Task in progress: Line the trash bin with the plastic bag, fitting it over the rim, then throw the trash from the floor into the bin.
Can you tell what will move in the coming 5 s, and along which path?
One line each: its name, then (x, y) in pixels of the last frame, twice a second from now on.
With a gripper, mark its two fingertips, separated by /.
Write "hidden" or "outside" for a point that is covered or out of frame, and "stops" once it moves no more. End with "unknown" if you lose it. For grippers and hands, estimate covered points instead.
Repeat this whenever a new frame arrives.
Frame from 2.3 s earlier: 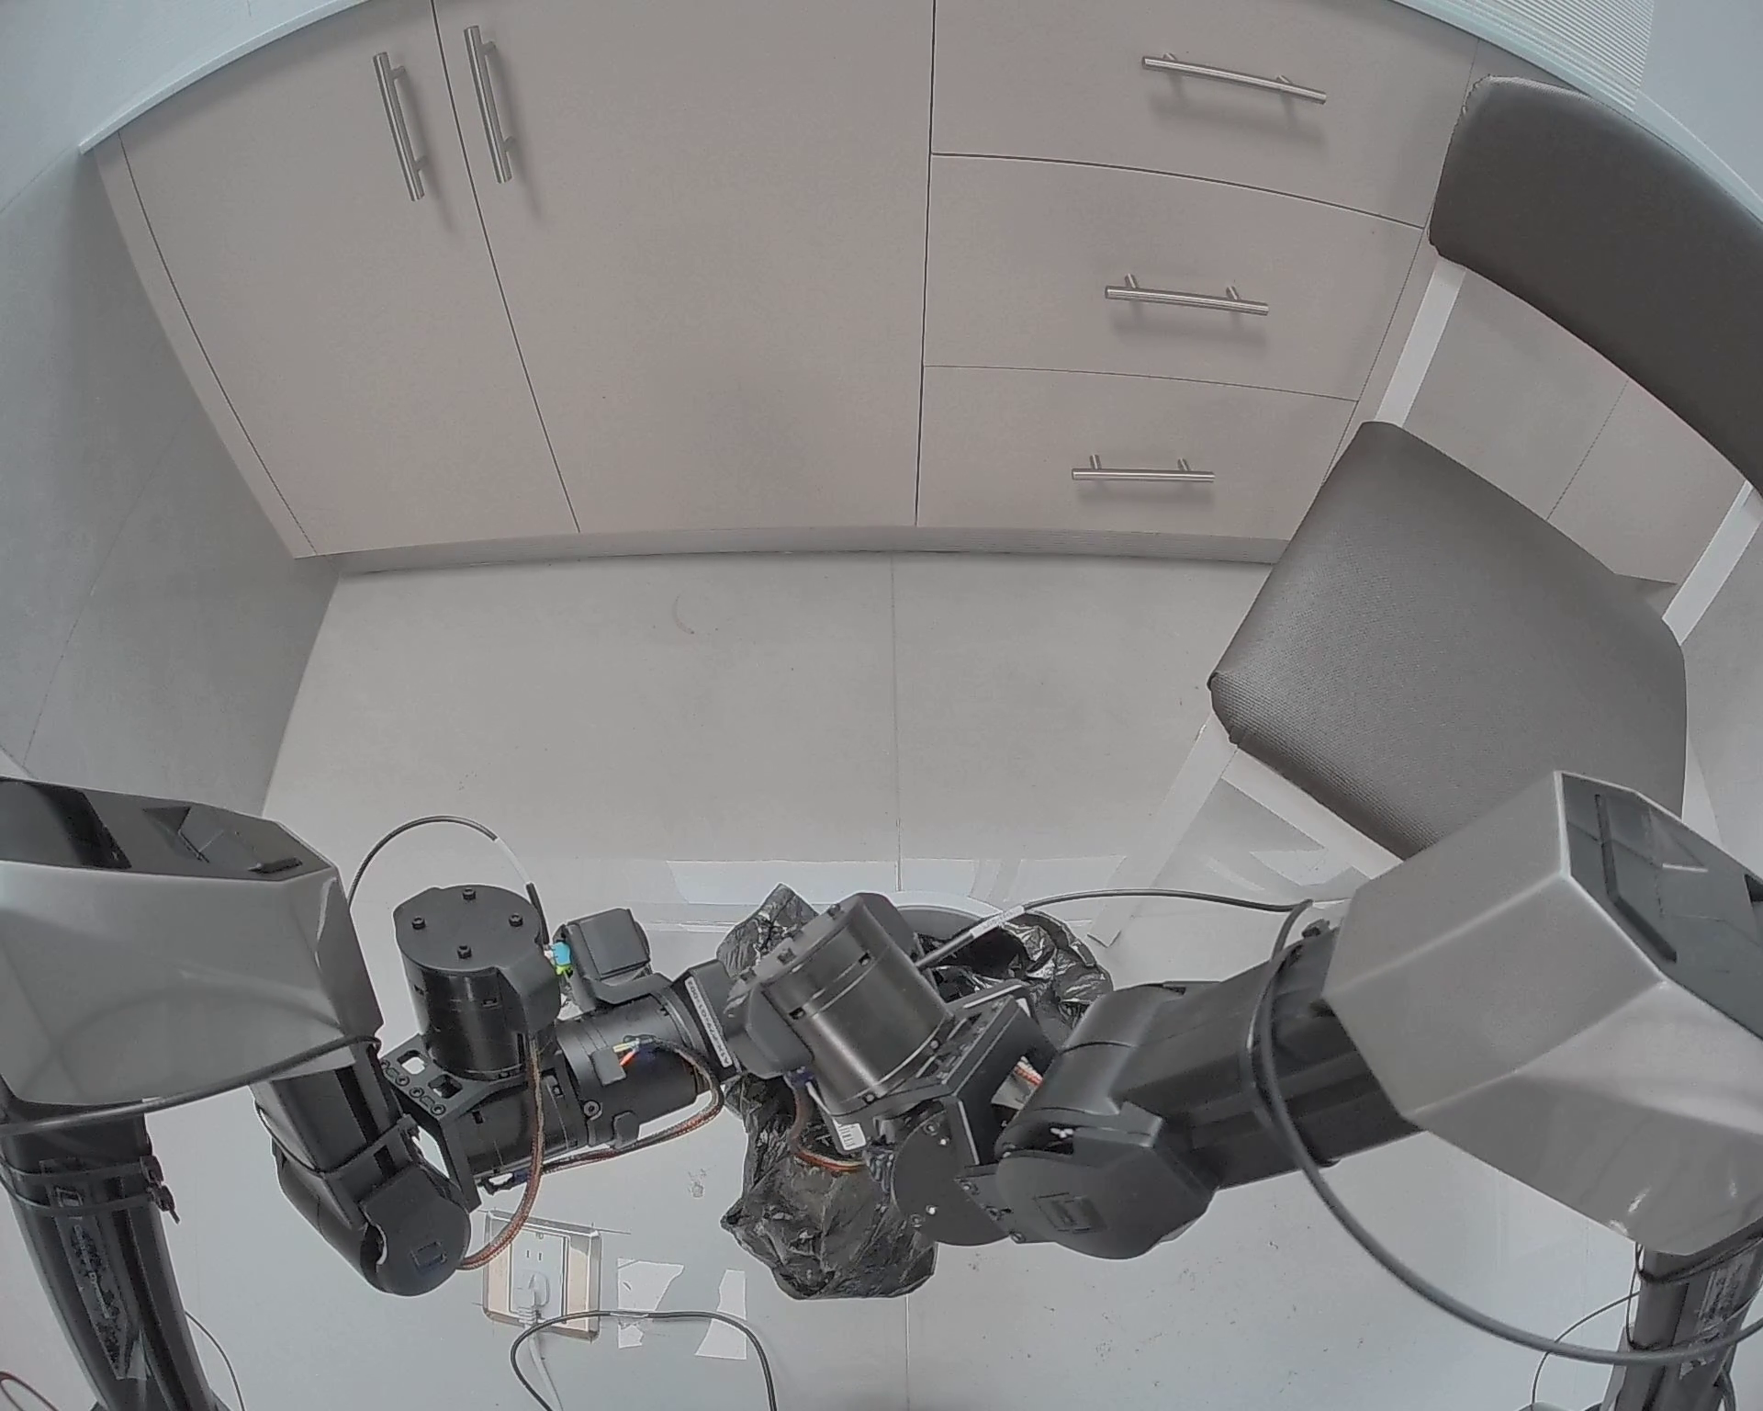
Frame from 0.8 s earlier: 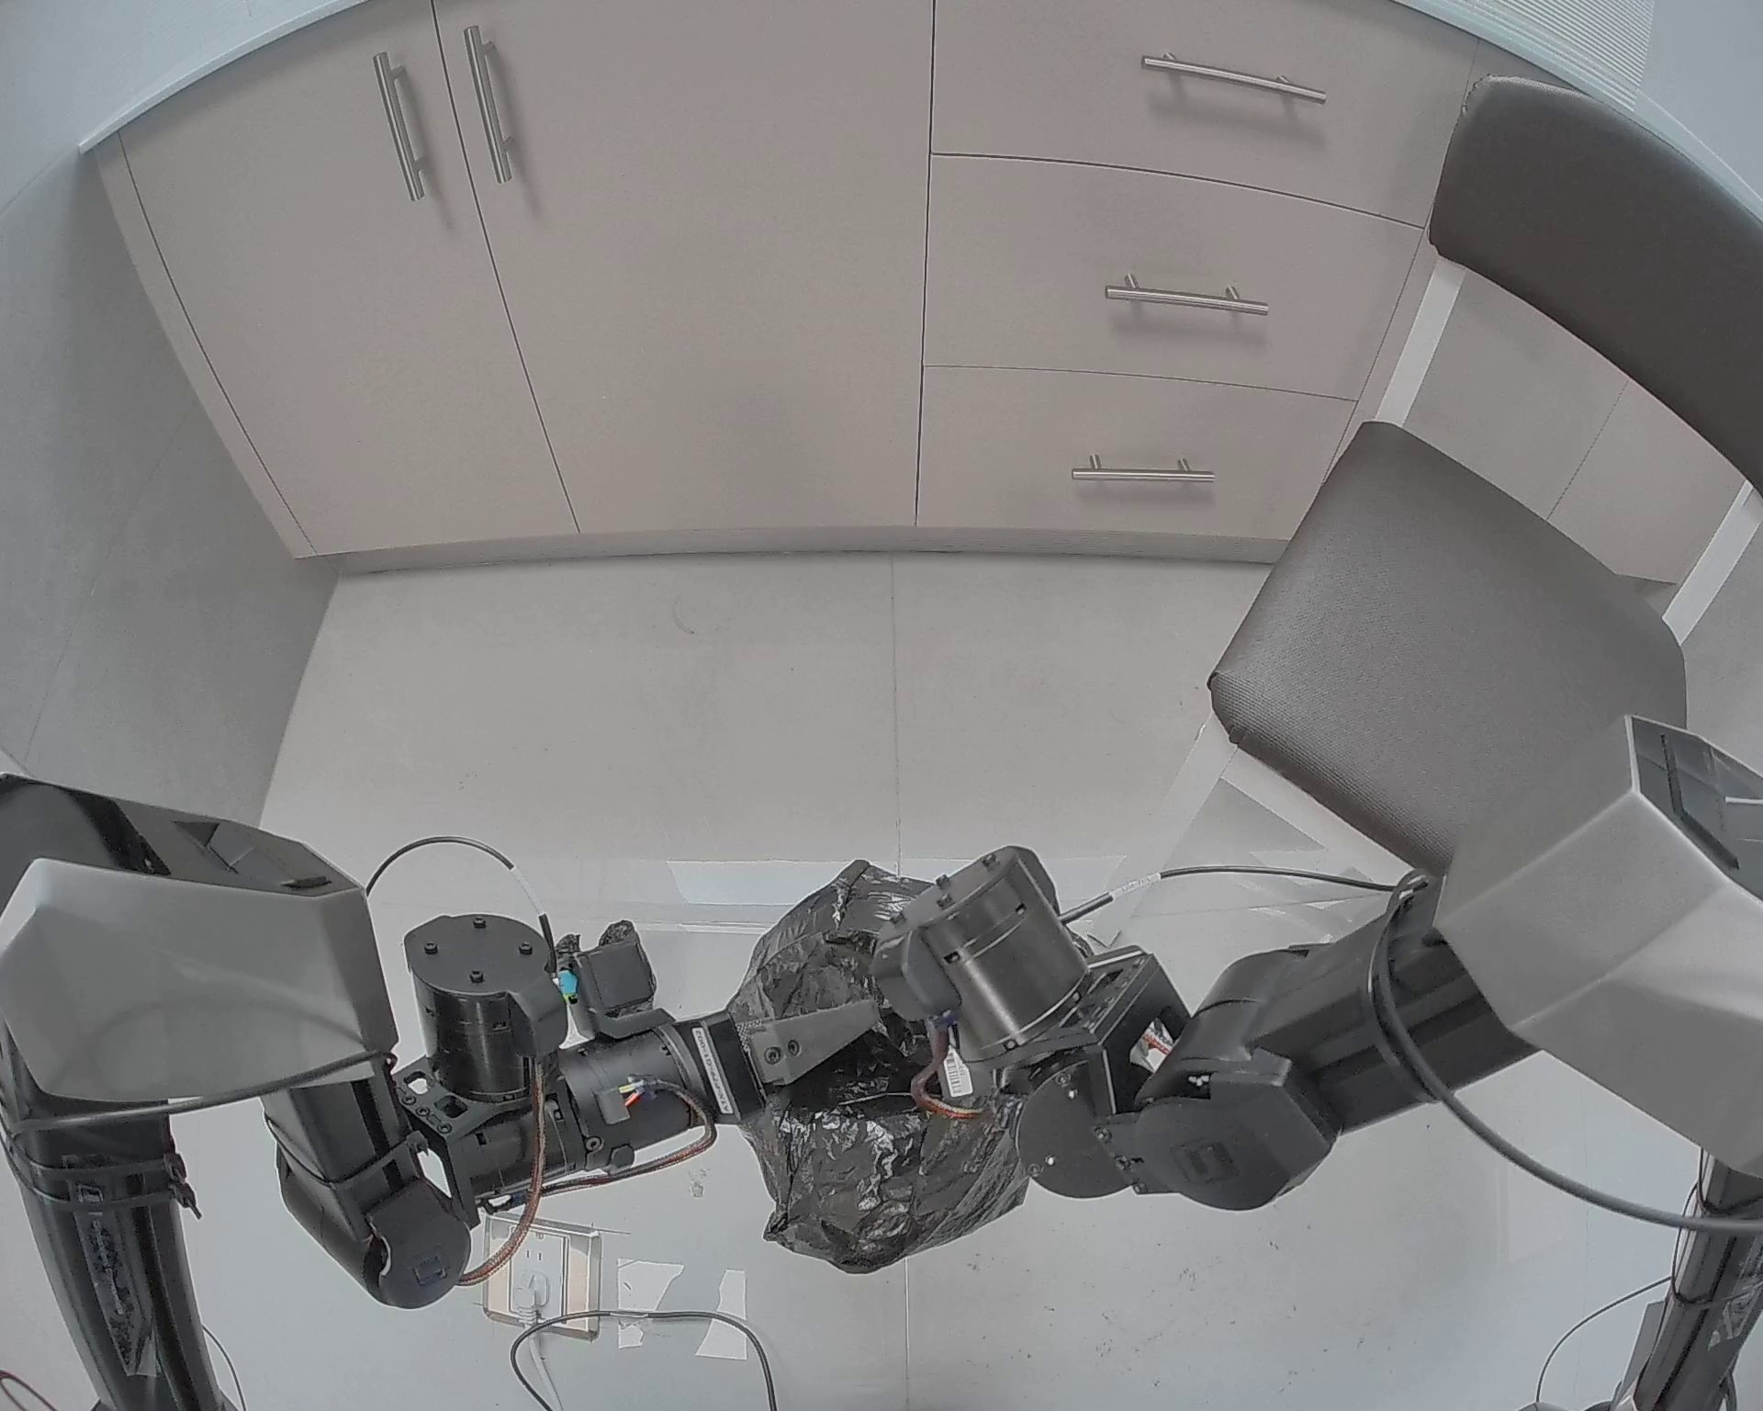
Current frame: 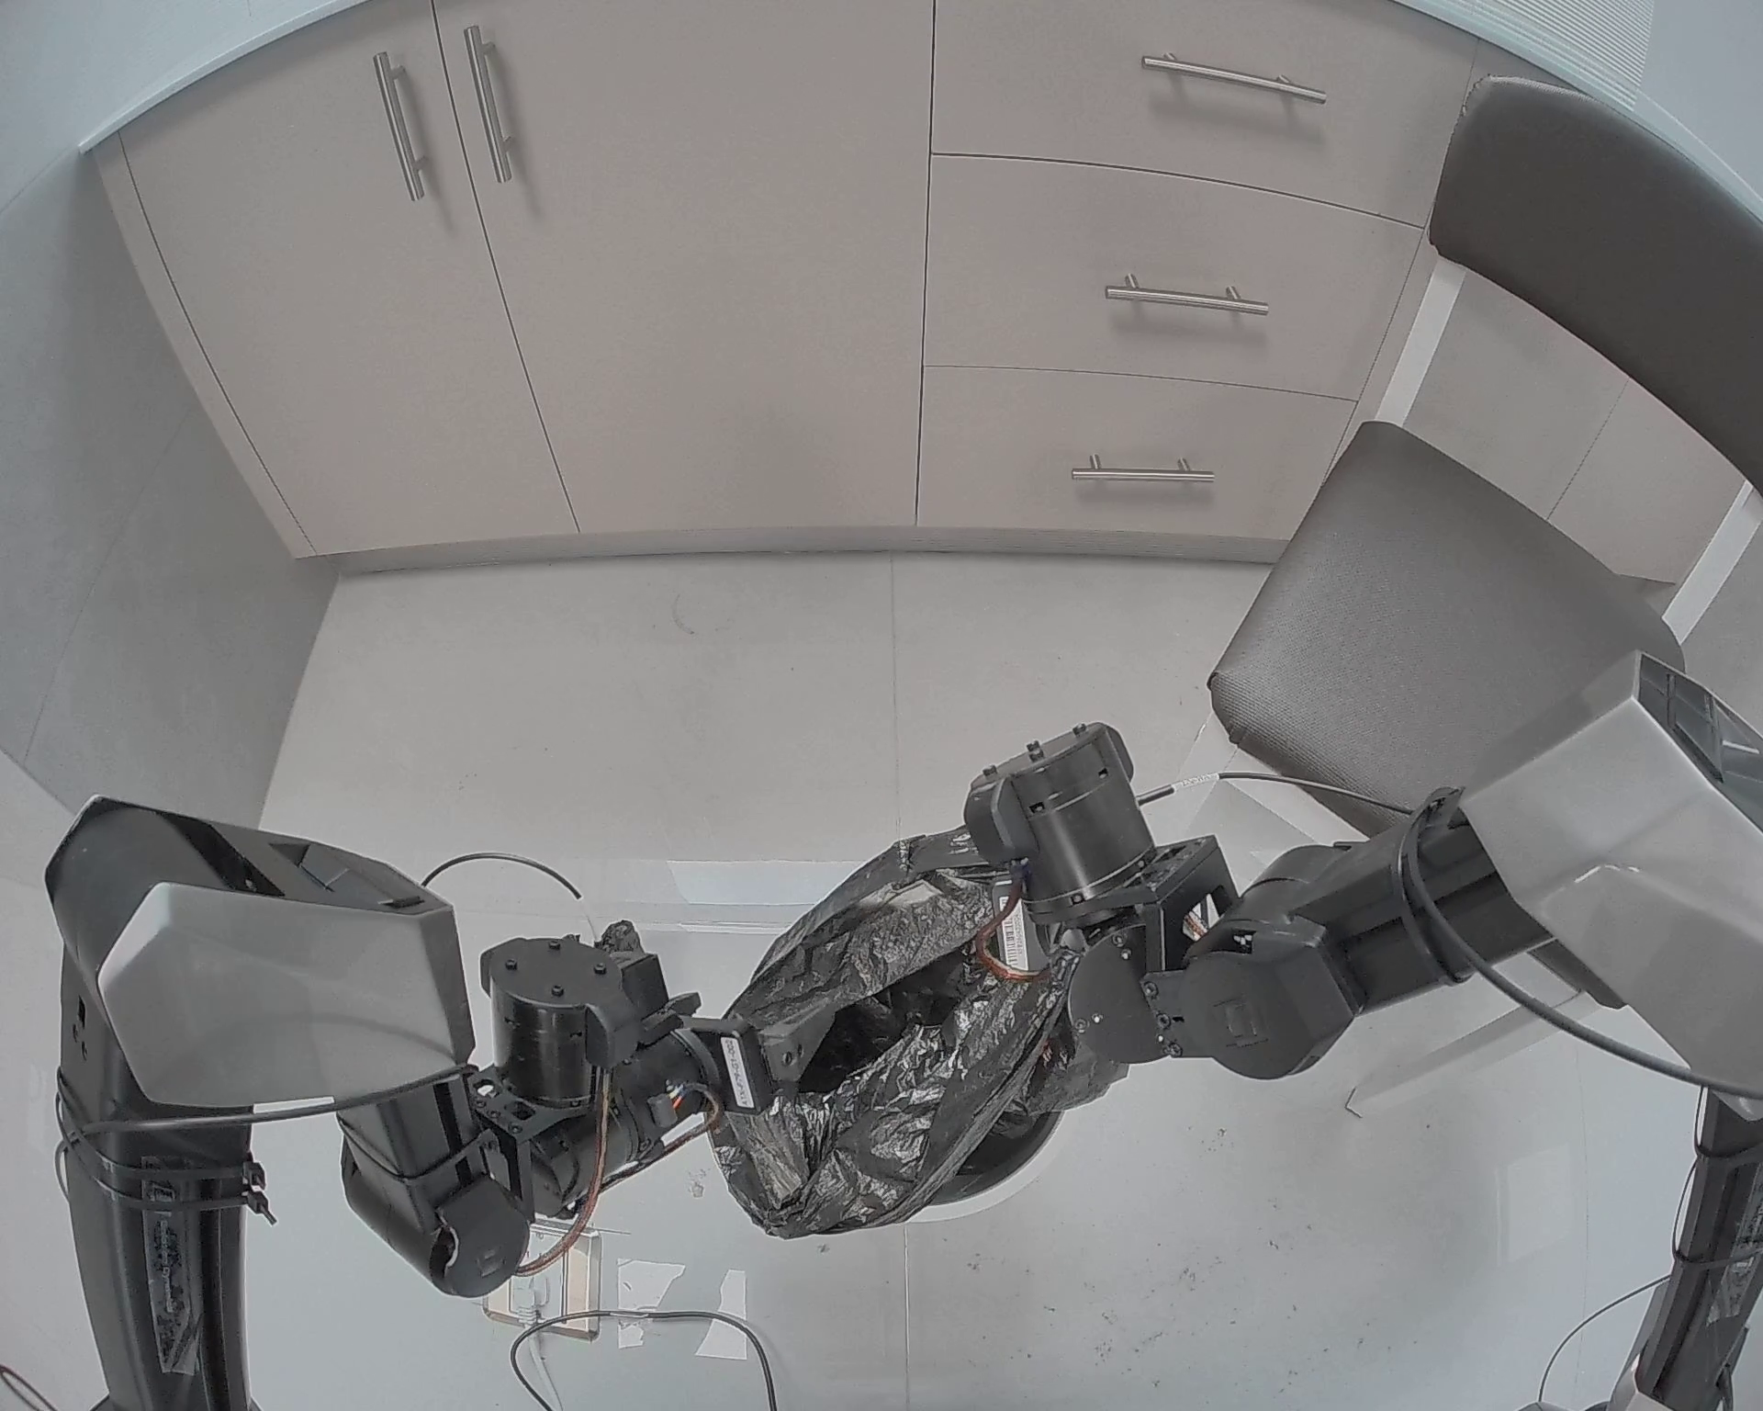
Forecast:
robot's left gripper: (699, 1000)/(825, 1006) (693, 925)/(816, 927) (723, 908)/(845, 909) (727, 881)/(849, 877) (729, 882)/(851, 878) (737, 890)/(860, 887) (738, 896)/(860, 894) stops
robot's right gripper: (1080, 868)/(1086, 867) (1104, 891)/(1110, 890) (1116, 918)/(1122, 917) (1141, 948)/(1148, 946) (1165, 994)/(1171, 991) (1150, 952)/(1155, 950) (1167, 955)/(1172, 954) (1172, 952)/(1177, 950) (1166, 948)/(1171, 946) (1108, 964)/(1233, 928) (1083, 924)/(1220, 899)

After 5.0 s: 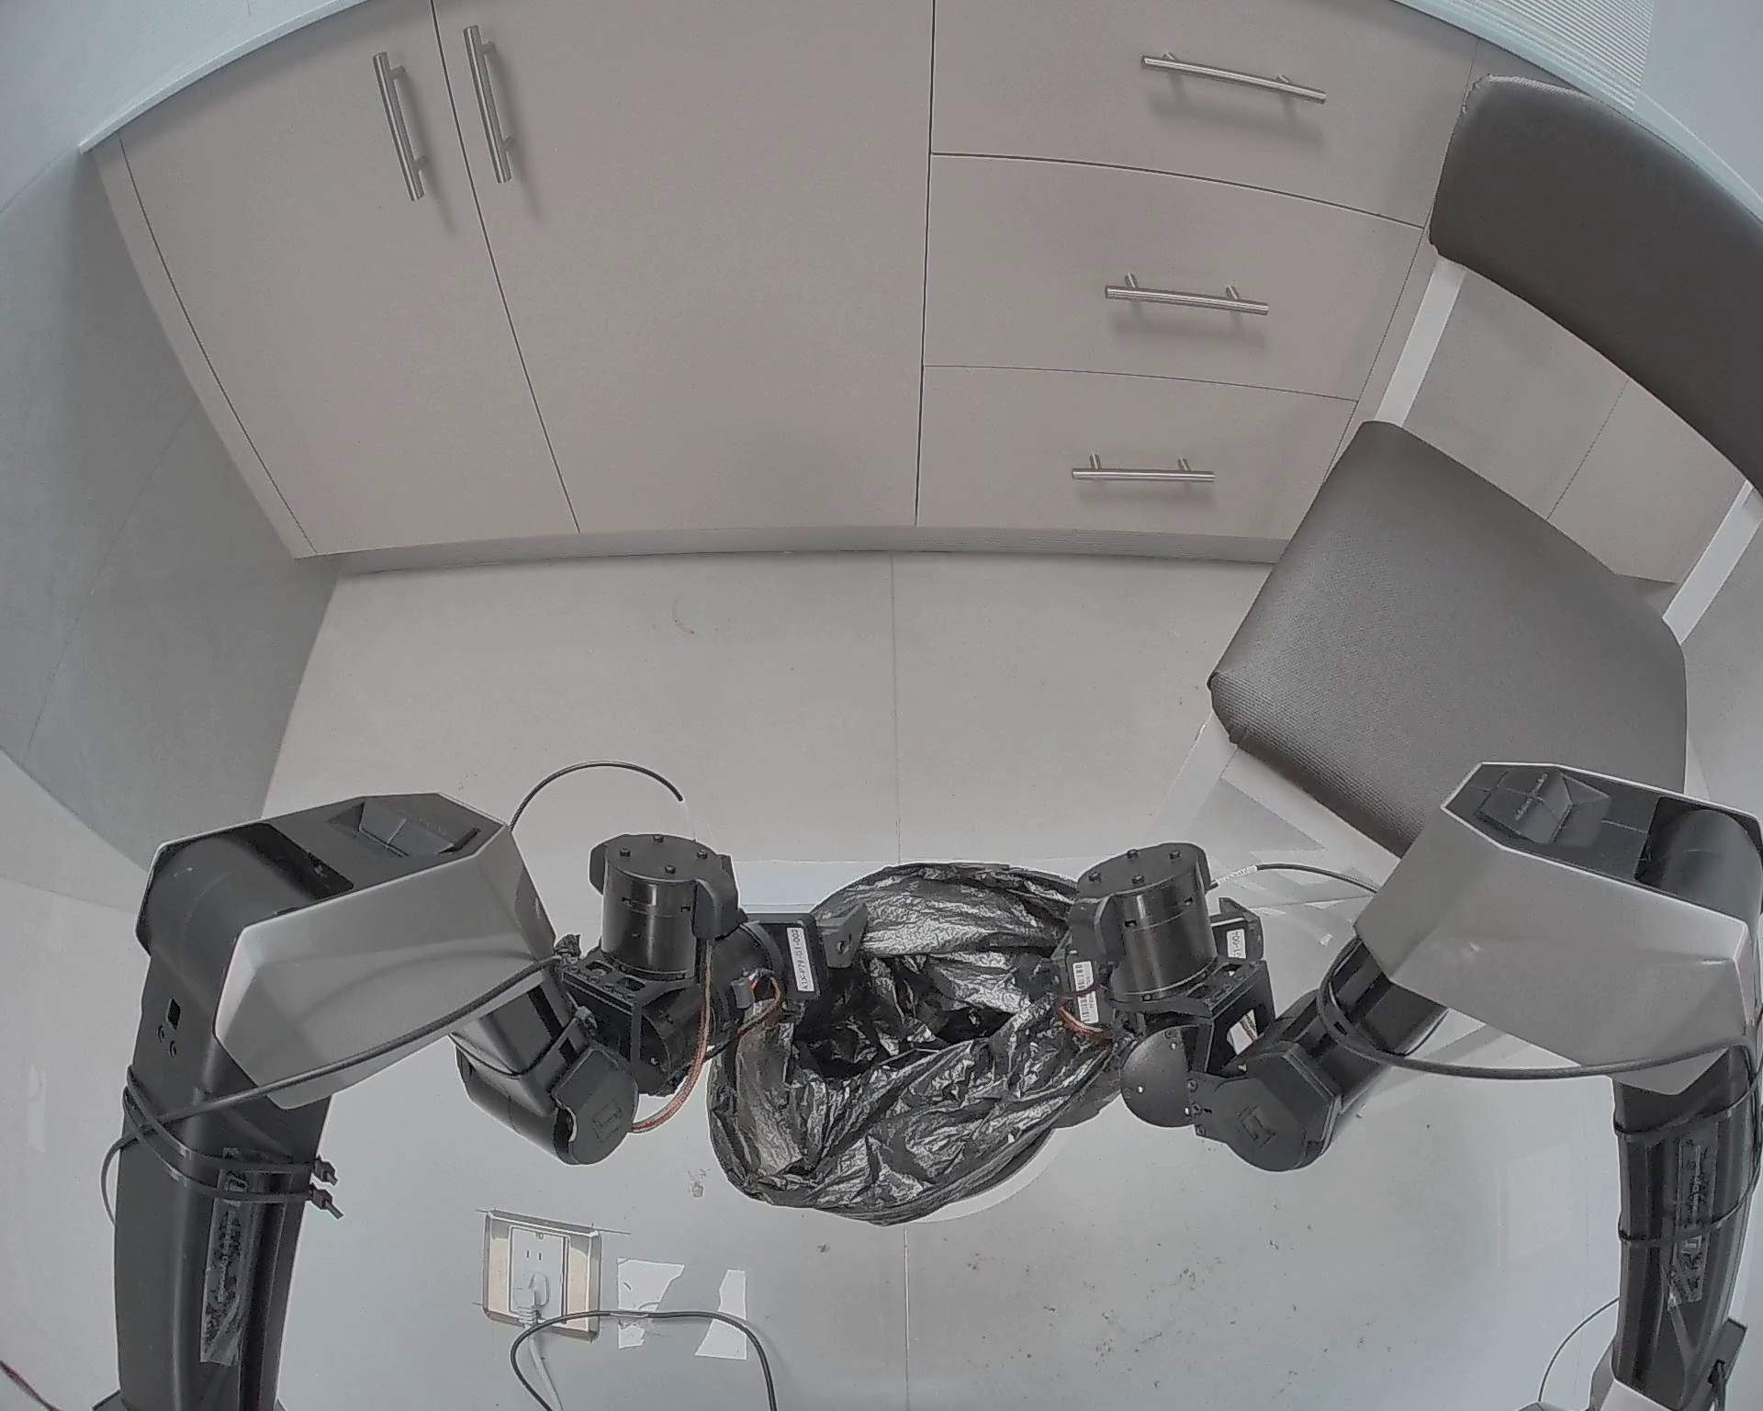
black plastic bag: (909, 1039) (914, 1039) (923, 1042) (923, 1044) (925, 1047) (919, 1047) (912, 1047) (908, 1042) (904, 1037) (897, 995) (893, 986)
white round trash bin: (909, 1061) (909, 1061) (909, 1061) (909, 1061) (909, 1061) (909, 1061) (909, 1061) (908, 1058) (906, 1056) (886, 1019) (866, 1010)
robot's left gripper: (736, 909)/(858, 907) (736, 909)/(858, 907) (733, 915)/(855, 913) (738, 922)/(861, 920) (739, 921)/(861, 920) (760, 944)/(885, 949) (739, 955)/(859, 977) (720, 908)/(839, 922) (719, 926)/(839, 938) (688, 890)/(811, 892) (688, 887)/(812, 884)
robot's right gripper: (1083, 924)/(1220, 899) (1098, 914)/(1234, 896) (1134, 912)/(1266, 898) (1133, 921)/(1261, 907) (1142, 946)/(1265, 930) (1114, 926)/(1246, 911) (1086, 931)/(1224, 911) (1087, 931)/(1225, 912) (1086, 935)/(1224, 915) (1085, 935)/(1223, 915) (1070, 967)/(1208, 936)

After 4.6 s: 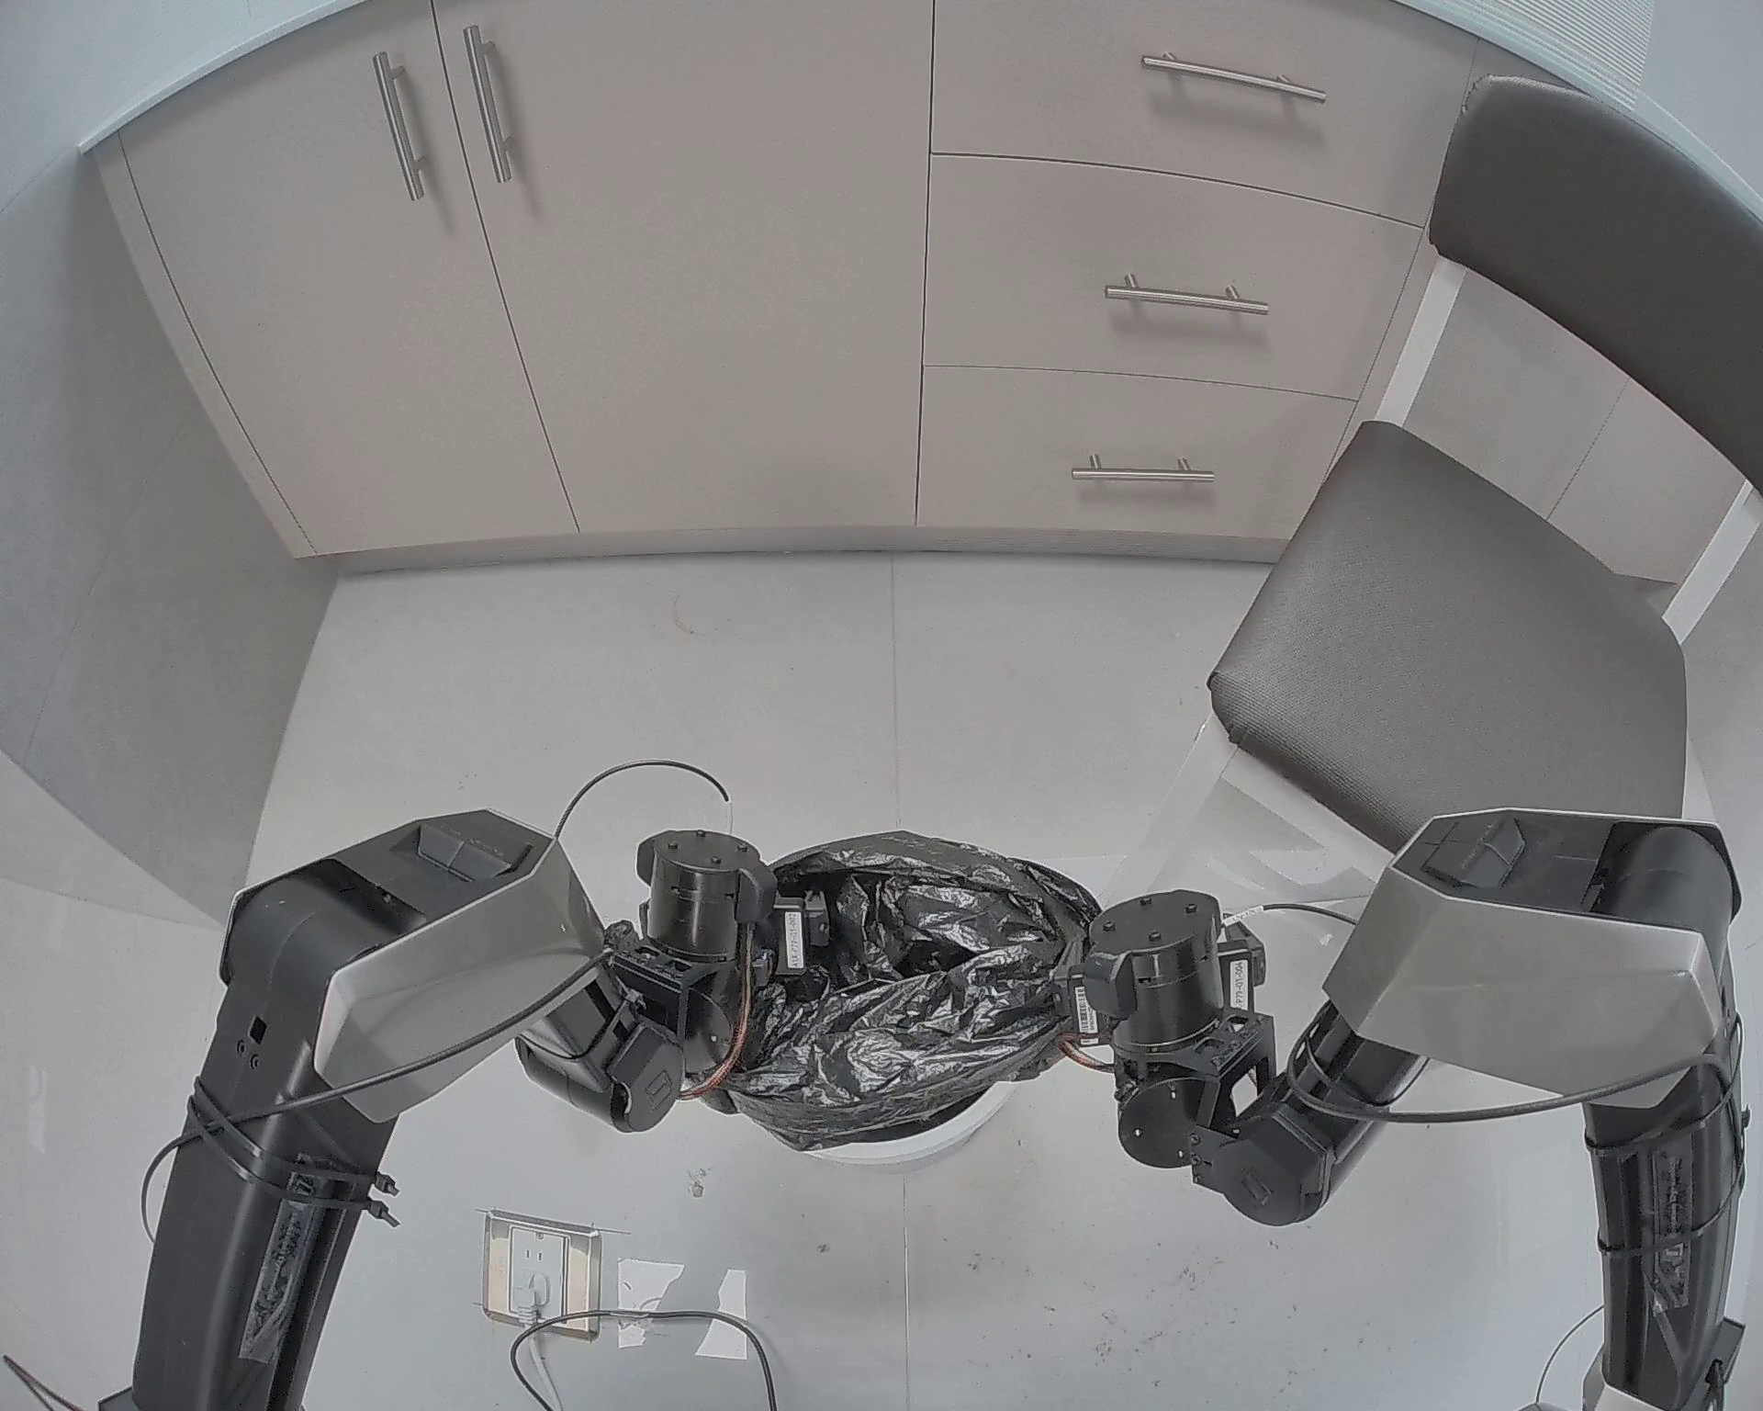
robot's left gripper: (688, 887)/(811, 888) (692, 896)/(817, 893) (712, 874)/(840, 864) (700, 861)/(830, 848) (704, 873)/(835, 860) stops
robot's right gripper: (1085, 935)/(1223, 915) (1052, 983)/(1192, 943) (910, 1091)/(1050, 1002) (808, 1155)/(938, 1051) (765, 1140)/(891, 1042) (763, 1156)/(880, 1064) (761, 1214)/(873, 1121) (751, 1281)/(857, 1182) (735, 1341)/(842, 1240) (848, 1027)/(983, 960) (954, 941)/(1094, 890)

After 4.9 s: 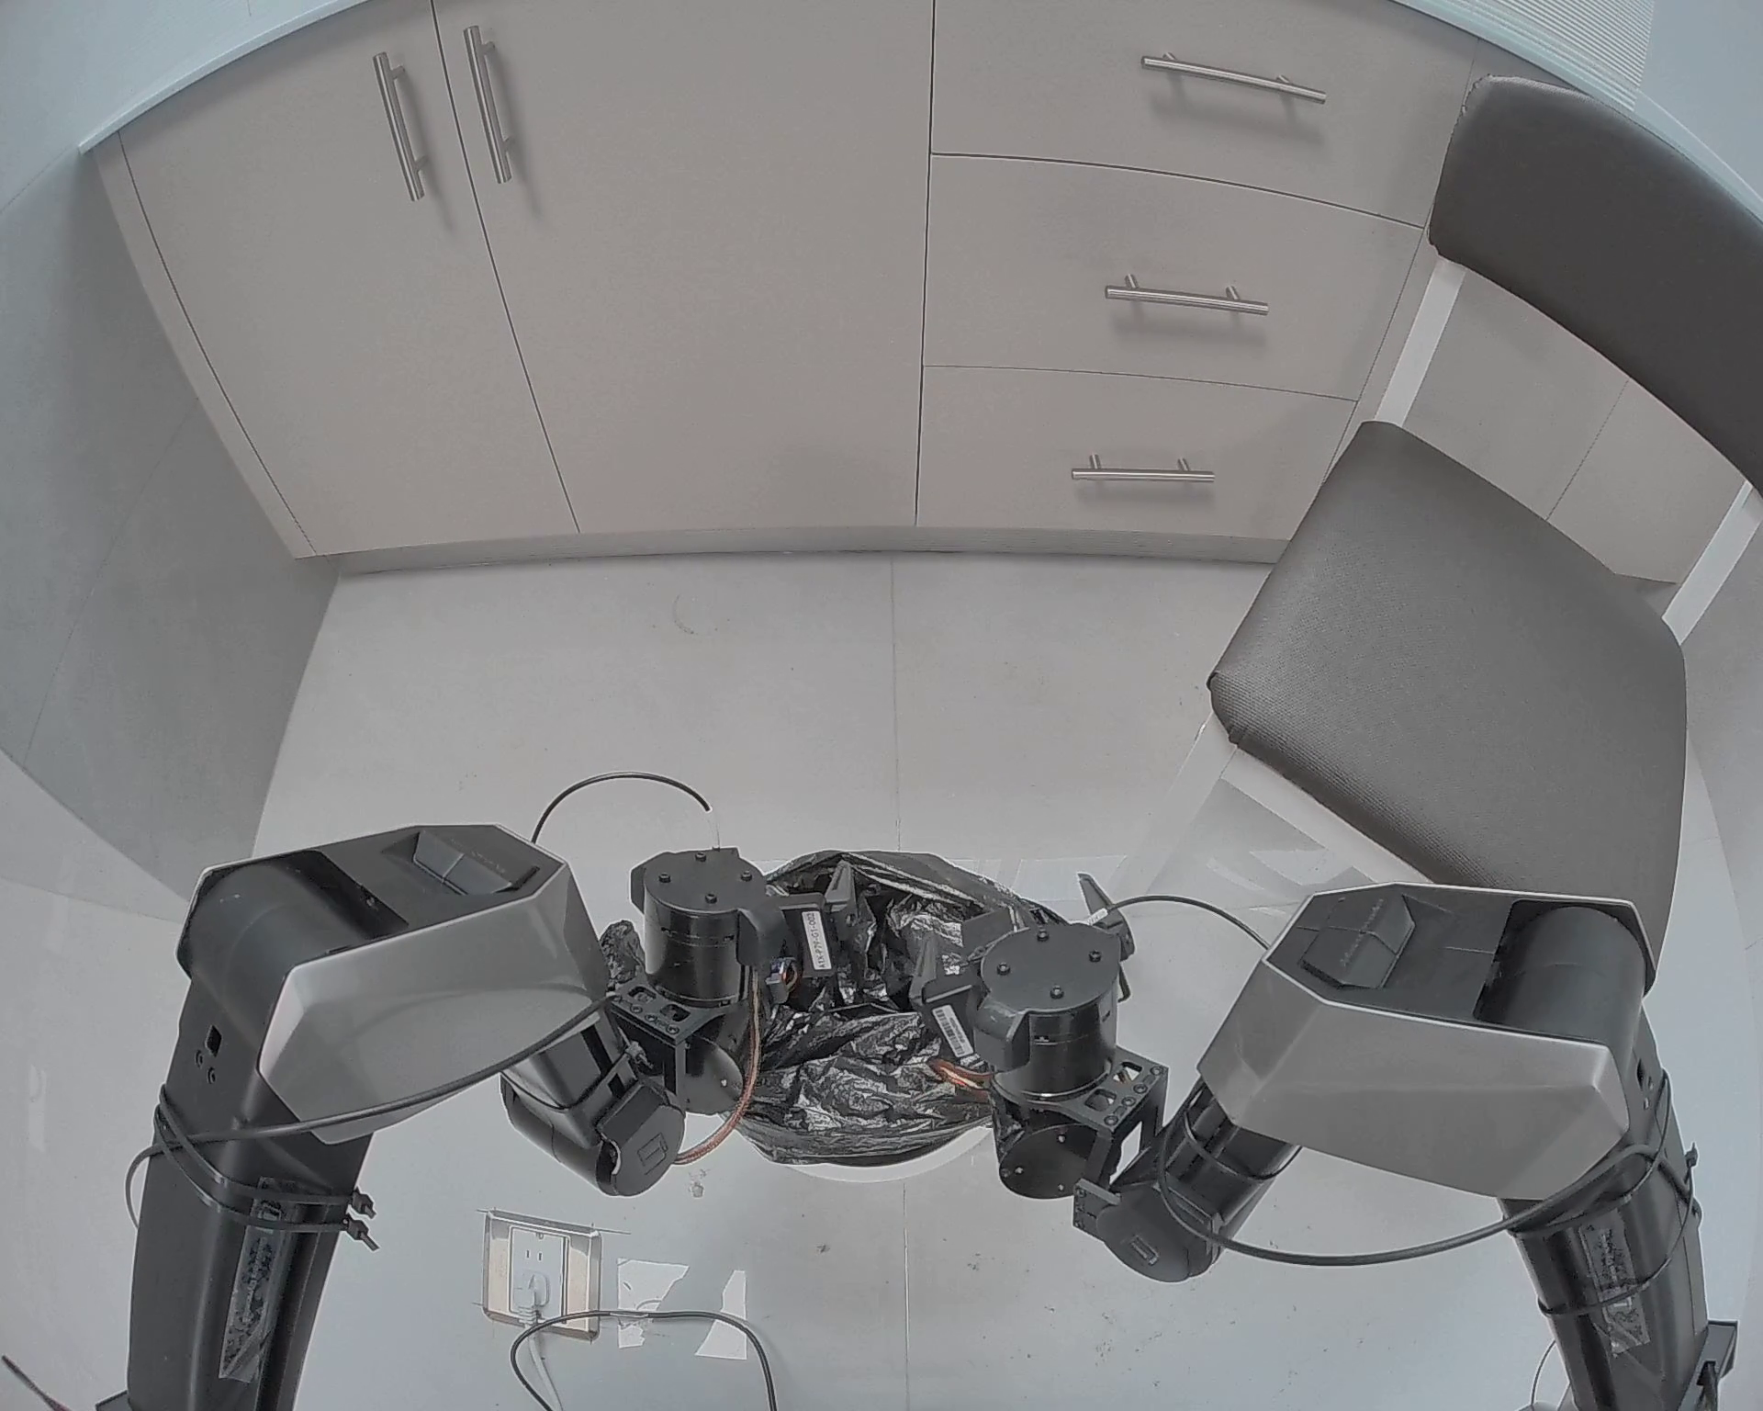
robot's left gripper: (708, 881)/(840, 869) (709, 882)/(841, 870) (710, 882)/(841, 870) (710, 883)/(841, 872) (705, 902)/(838, 895) (672, 976)/(812, 1009) (764, 1041)/(875, 1161) (769, 1059)/(862, 1184) (792, 1031)/(882, 1143) (823, 1089)/(839, 1109) (838, 1175)/(842, 1181)
robot's right gripper: (938, 928)/(1078, 877) (978, 1007)/(1112, 947) (941, 1120)/(1073, 1047) (953, 1179)/(1081, 1103) (958, 1188)/(1087, 1112) (976, 1155)/(1112, 1081) (988, 1133)/(1127, 1061) stops

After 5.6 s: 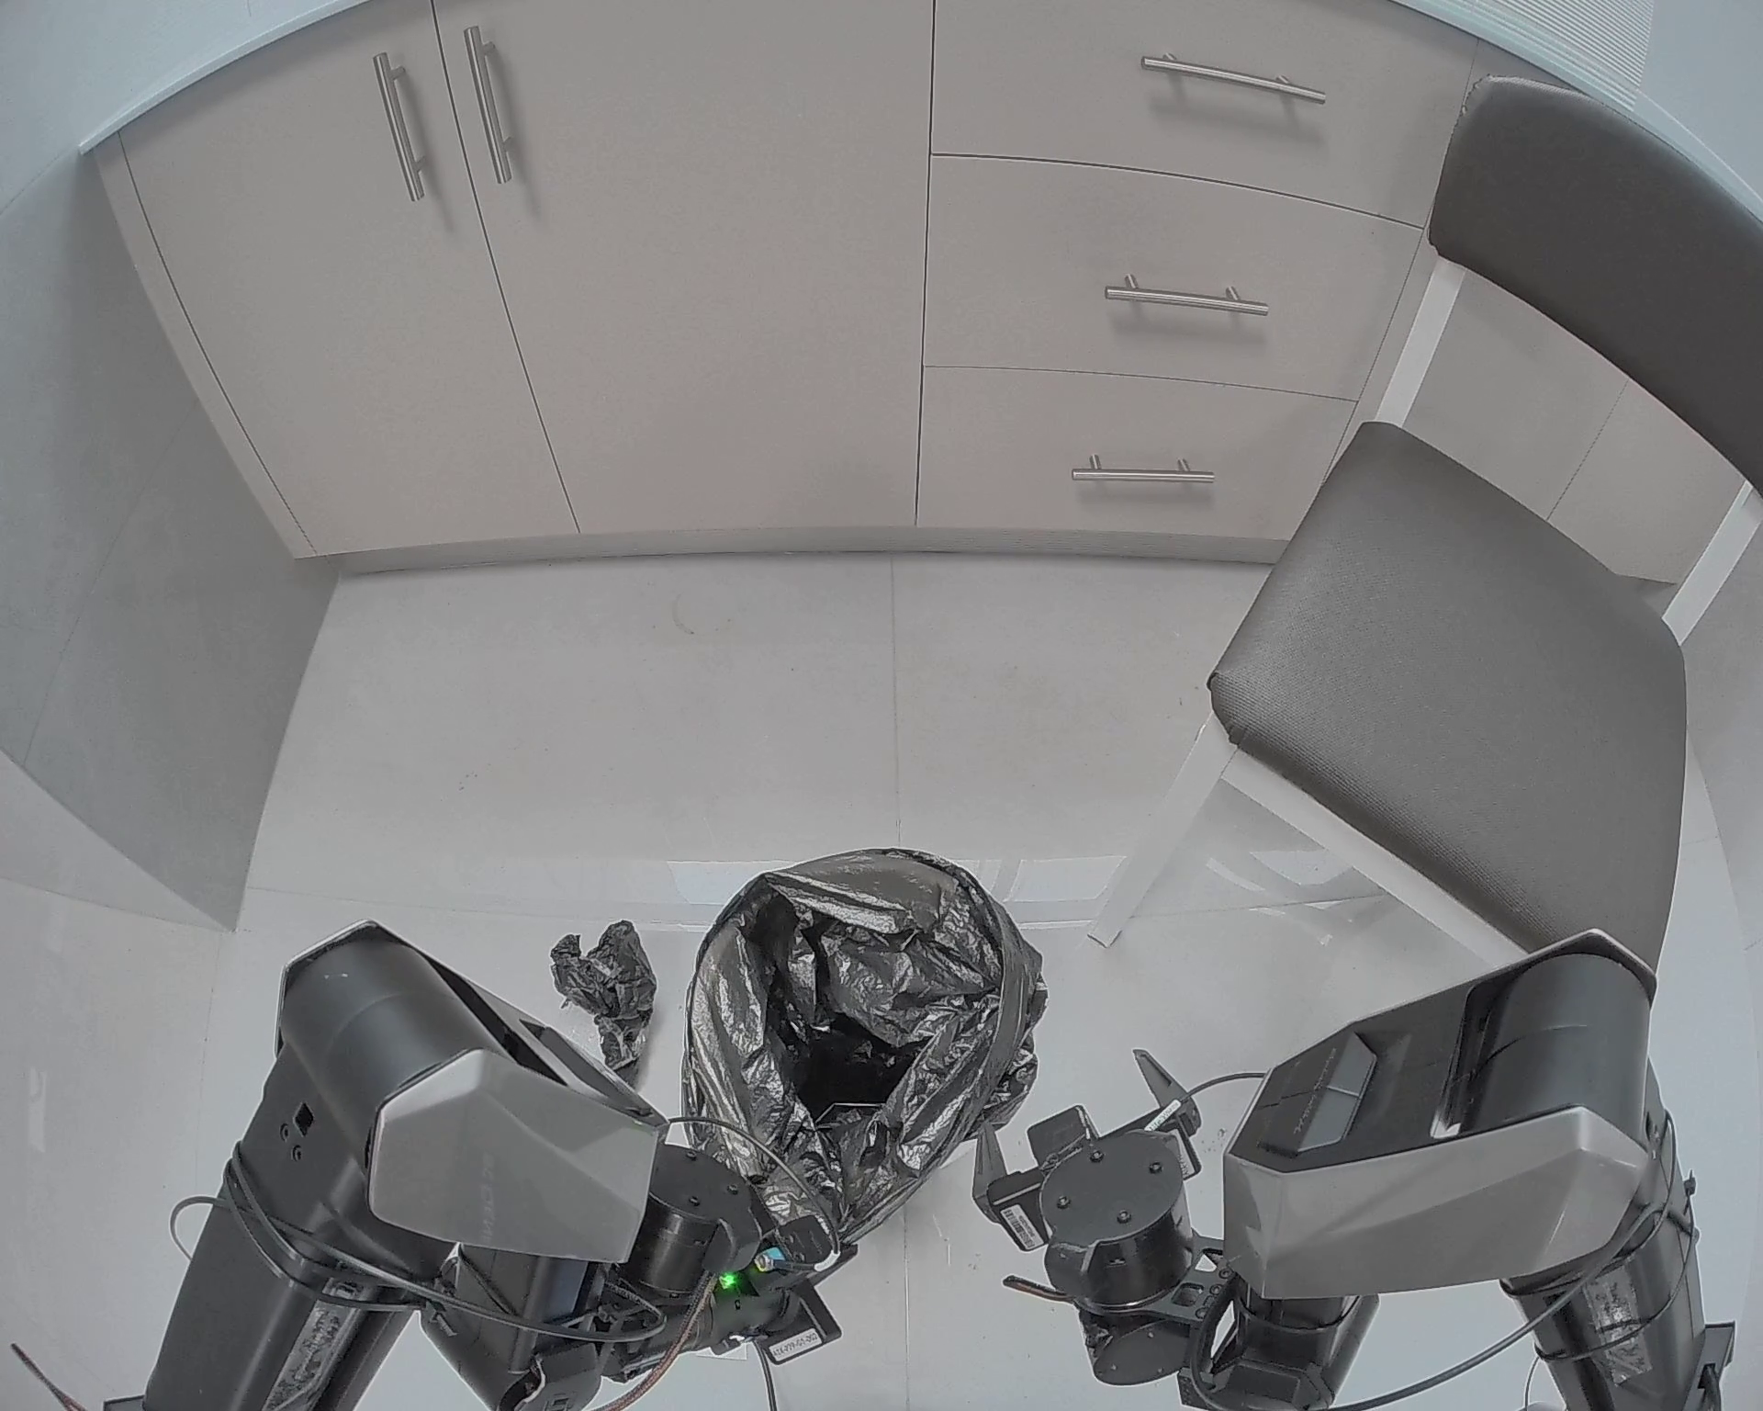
robot's left gripper: (847, 1245)/(851, 1250) (843, 1245)/(847, 1251) (807, 1194)/(886, 1304) (821, 1195)/(900, 1306) (815, 1194)/(899, 1301) (815, 1192)/(901, 1298) (813, 1188)/(900, 1294) (813, 1186)/(900, 1292) (812, 1182)/(901, 1287) stops
robot's right gripper: (992, 1118)/(1134, 1052) (986, 1104)/(1129, 1040) (973, 1038)/(1119, 977) (959, 967)/(1109, 913) (957, 980)/(1104, 925) (944, 991)/(1091, 934) (948, 1027)/(1089, 966) (1007, 1049)/(1141, 987) (1059, 1048)/(1192, 986) (1098, 1052)/(1224, 992) (1092, 1079)/(1211, 1018)

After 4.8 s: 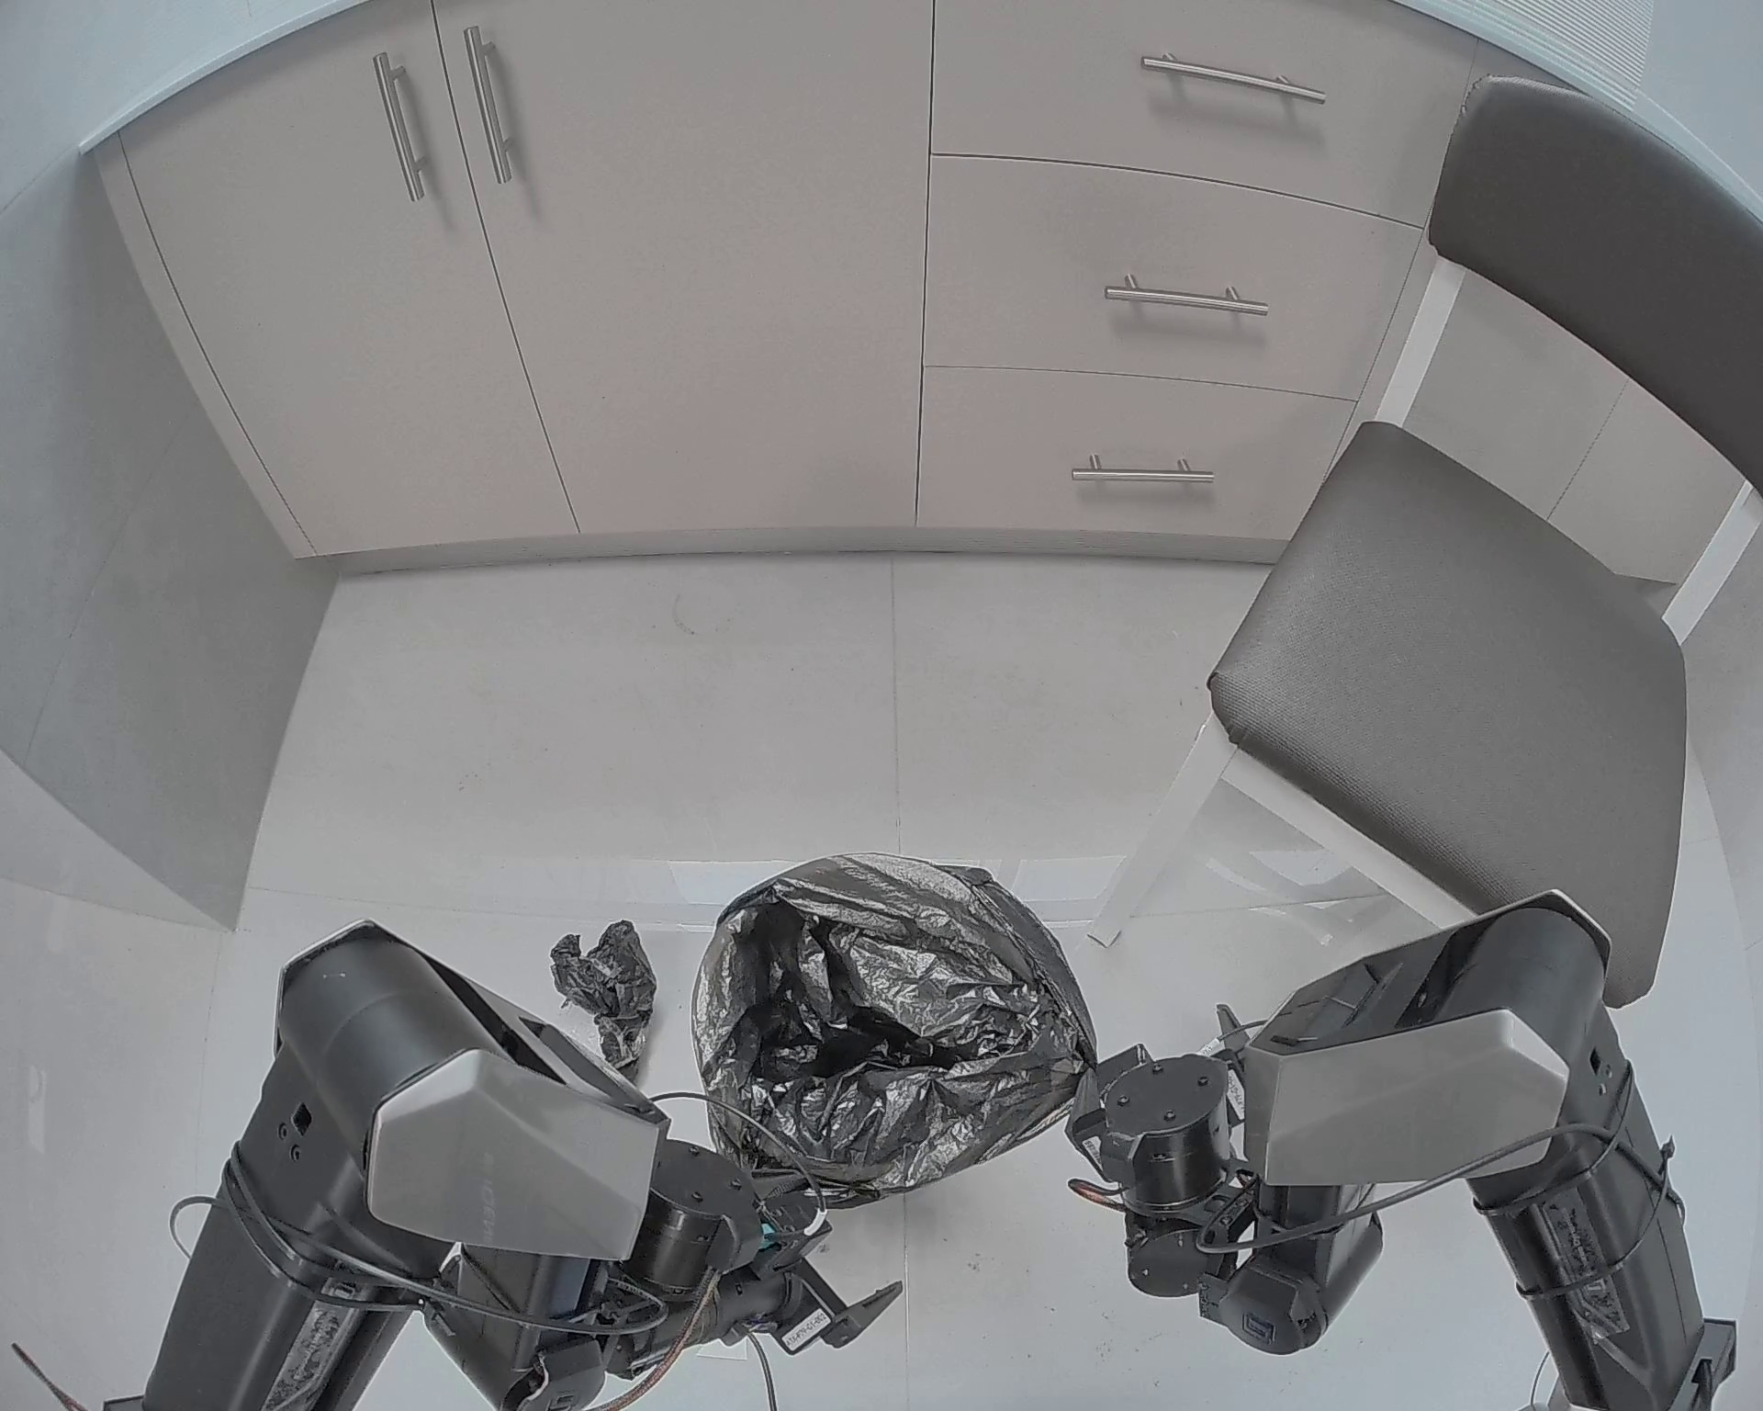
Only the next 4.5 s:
black plastic bag: (890, 1028) (886, 1029) (882, 1030) (878, 1031) (874, 1031) (865, 1031) (867, 1031) (868, 1031) (840, 1033) (854, 1018)
white round trash bin: (879, 1033) (878, 1033) (877, 1033) (875, 1033) (872, 1033) (865, 1033) (867, 1033) (868, 1033) (843, 1033) (855, 1022)
robot's left gripper: (803, 1184)/(893, 1287) (811, 1156)/(904, 1262) (804, 1148)/(899, 1252) (777, 1144)/(872, 1246) (782, 1145)/(875, 1247) (783, 1143)/(877, 1244) (773, 1109)/(873, 1210) (693, 1011)/(805, 1094) (695, 1033)/(802, 1109) (708, 1025)/(814, 1098)
robot's right gripper: (1097, 1068)/(1219, 1008) (1095, 1063)/(1212, 1005) (1114, 1009)/(1234, 964) (1079, 934)/(1209, 901) (1062, 941)/(1189, 909) (1069, 949)/(1192, 919) (1094, 906)/(1222, 882) (1014, 916)/(1153, 879) (927, 980)/(1066, 930) (939, 981)/(1069, 938)

